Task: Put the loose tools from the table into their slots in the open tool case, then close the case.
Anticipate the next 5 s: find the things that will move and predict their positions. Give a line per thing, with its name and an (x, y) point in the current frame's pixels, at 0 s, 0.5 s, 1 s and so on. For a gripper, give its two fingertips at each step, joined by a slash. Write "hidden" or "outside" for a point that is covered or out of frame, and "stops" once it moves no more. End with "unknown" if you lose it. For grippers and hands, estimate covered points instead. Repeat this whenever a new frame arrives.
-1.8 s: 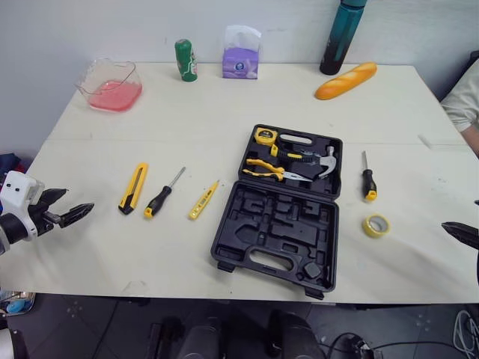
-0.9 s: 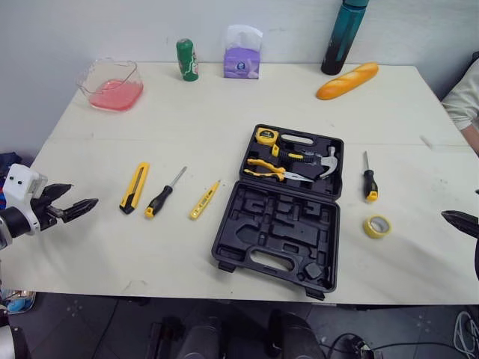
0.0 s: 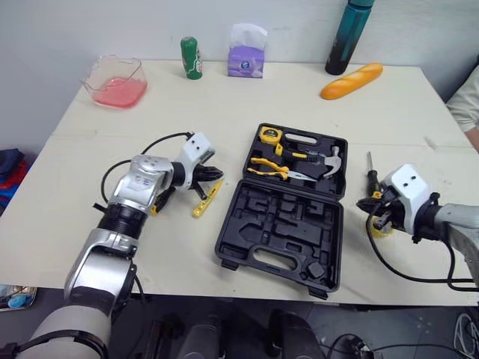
black tool case: (285, 209) (288, 209) (287, 215) (287, 217) (287, 218) stops
flathead screwdriver: (167, 194) (168, 193) (165, 194) (165, 194) (165, 194) (165, 194) (165, 194) (164, 192) (189, 193) (250, 200) (275, 204)
left gripper: (222, 172)/(223, 175) (244, 175)/(244, 178) (237, 190)/(237, 194) (192, 182)/(201, 197) (154, 181)/(171, 202) (129, 191)/(150, 209) (132, 198)/(154, 213) (160, 197)/(173, 208) (183, 195)/(186, 203) (237, 195)/(236, 205) (262, 197)/(259, 208)
right gripper: (358, 201)/(356, 205) (344, 202)/(342, 205) (335, 200)/(335, 203) (378, 200)/(372, 208) (402, 196)/(391, 210) (397, 186)/(382, 211) (345, 175)/(333, 212) (269, 165)/(263, 208) (284, 171)/(273, 210) (329, 198)/(312, 231) (346, 209)/(327, 239)

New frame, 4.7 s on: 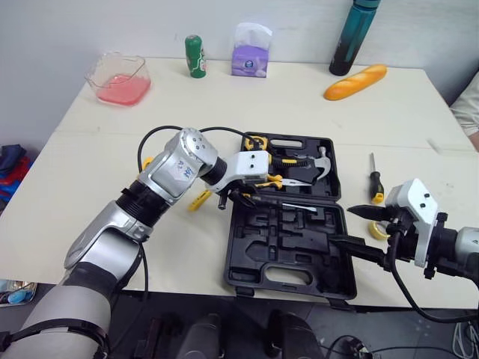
flathead screwdriver: (275, 203) (275, 205) (275, 208) (275, 209) (275, 210) (275, 211) (279, 214) (271, 212) (267, 211) stops
Phillips screwdriver: (376, 182) (376, 182) (376, 182) (377, 183) (378, 184) (377, 187) (381, 191) (373, 186) (369, 182) stops
yellow voltage tester pen: (205, 194) (205, 194) (206, 194) (207, 194) (209, 195) (211, 196) (216, 198) (207, 198) (202, 198) stops
yellow utility knife: (140, 182) (141, 182) (141, 182) (142, 182) (144, 182) (147, 184) (153, 184) (143, 186) (138, 188) stops
left gripper: (259, 194)/(256, 206) (265, 199)/(261, 209) (270, 204)/(265, 212) (274, 205)/(270, 210) (276, 204)/(274, 208) (280, 210)/(277, 214) (285, 214)/(282, 218) (218, 186)/(222, 207) (87, 206)/(108, 219) (101, 196)/(122, 214) (219, 163)/(228, 200)
right gripper: (347, 209)/(328, 239) (346, 209)/(327, 239) (346, 209)/(327, 239) (342, 209)/(323, 239) (337, 211)/(318, 241) (339, 216)/(319, 244) (342, 217)/(322, 245) (412, 204)/(385, 227) (478, 210)/(455, 228) (463, 193)/(434, 208) (395, 166)/(366, 173)

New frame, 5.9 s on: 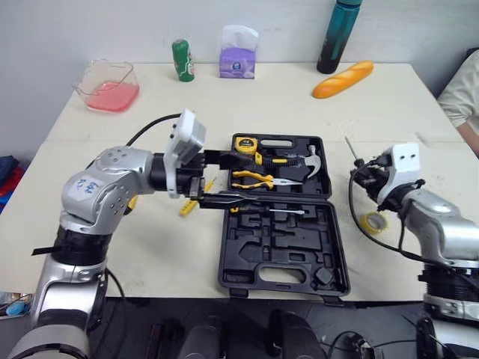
Phillips screwdriver: (362, 168) (340, 186) (318, 204) (296, 222) stops
left gripper: (254, 160)/(258, 198) (248, 176)/(249, 214) (243, 191)/(240, 230) (237, 207)/(231, 246) (242, 206)/(235, 244) (246, 205)/(239, 242) (199, 208)/(204, 239) (91, 220)/(113, 235) (65, 219)/(92, 228) (121, 206)/(143, 217) (177, 193)/(195, 206)
right gripper: (362, 169)/(355, 176) (339, 185)/(333, 192) (315, 201)/(311, 209) (292, 218)/(289, 226) (288, 218)/(286, 224) (284, 218)/(284, 223) (340, 214)/(333, 227) (432, 215)/(421, 231) (438, 210)/(425, 231) (370, 198)/(357, 226) (302, 186)/(289, 222)

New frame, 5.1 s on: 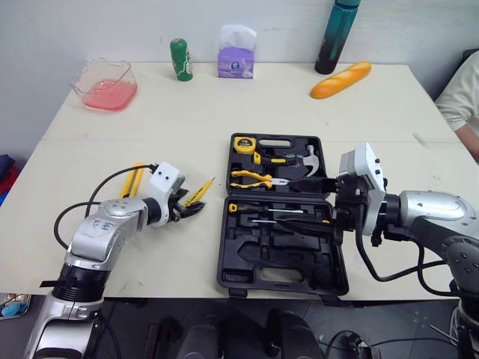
yellow voltage tester pen: (197, 197) (223, 211) (249, 224) (262, 230) (261, 231) (261, 232) (260, 232) (259, 232) (257, 232) stops
yellow utility knife: (130, 188) (131, 188) (131, 187) (134, 185) (135, 185) (135, 185) (134, 186) (133, 187) (130, 189) (127, 190) (143, 189)
left gripper: (189, 191)/(205, 203) (216, 204)/(225, 216) (243, 217)/(244, 229) (259, 222)/(257, 233) (265, 223)/(263, 229) (265, 225)/(262, 229) (261, 229)/(258, 233) (217, 215)/(224, 233) (90, 226)/(116, 238) (96, 205)/(126, 211) (125, 194)/(148, 202)
right gripper: (288, 184)/(275, 221) (300, 199)/(287, 235) (312, 214)/(298, 249) (320, 220)/(306, 254) (319, 218)/(305, 252) (322, 219)/(307, 253) (328, 222)/(312, 255) (381, 220)/(358, 247) (464, 230)/(453, 252) (410, 200)/(391, 228) (370, 196)/(351, 228)

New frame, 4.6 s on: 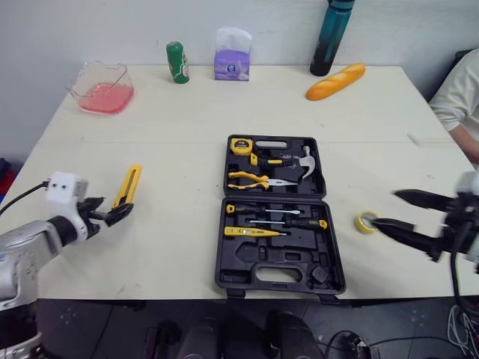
yellow voltage tester pen: (254, 232) (255, 232) (256, 232) (257, 232) (257, 229) (259, 225) (260, 224) (259, 225) (257, 226) stops
yellow utility knife: (127, 191) (148, 189) (169, 187) (209, 200) (257, 232) (272, 242) (278, 247) (278, 247) (276, 248) stops
yellow tape roll: (367, 222) (369, 223) (371, 224) (371, 224) (372, 225) (376, 226) (377, 227) (376, 227) (374, 228) (374, 228) (371, 225)
left gripper: (105, 198)/(134, 204) (130, 193)/(152, 202) (156, 189)/(169, 199) (196, 197)/(202, 213) (241, 223)/(243, 246) (258, 230)/(260, 258) (276, 229)/(274, 250) (278, 245)/(275, 249) (248, 226)/(249, 239) (175, 192)/(184, 216) (164, 188)/(172, 215)
right gripper: (393, 192)/(370, 221) (364, 196)/(346, 229) (336, 201)/(322, 237) (319, 213)/(309, 253) (336, 234)/(324, 273) (345, 243)/(331, 280) (350, 245)/(336, 282) (352, 244)/(338, 281) (368, 242)/(350, 275) (425, 242)/(399, 268) (445, 231)/(424, 259)

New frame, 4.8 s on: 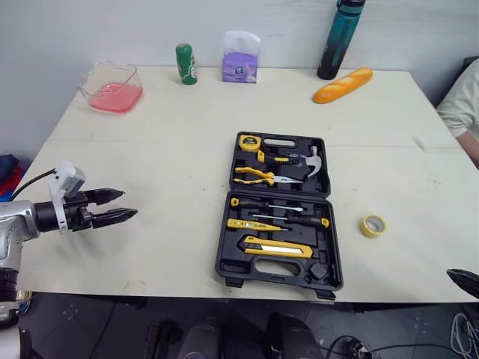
yellow tape roll: (373, 227) (369, 223) (372, 224) (371, 224) (357, 236) (335, 256) (320, 268) stops
left gripper: (124, 193)/(138, 211) (223, 181)/(225, 220) (267, 198)/(259, 240) (273, 196)/(265, 240) (276, 204)/(267, 250) (277, 219)/(264, 267) (278, 228)/(263, 277) (279, 228)/(263, 278) (277, 225)/(261, 275) (273, 222)/(258, 270) (267, 213)/(251, 259)
right gripper: (475, 247)/(447, 271) (400, 207)/(389, 242) (368, 217)/(369, 248) (369, 221)/(367, 238) (357, 236)/(353, 247) (335, 257)/(330, 269) (319, 269)/(314, 281) (313, 267)/(310, 275) (308, 265)/(307, 270) (308, 264)/(307, 269) (312, 264)/(311, 269)

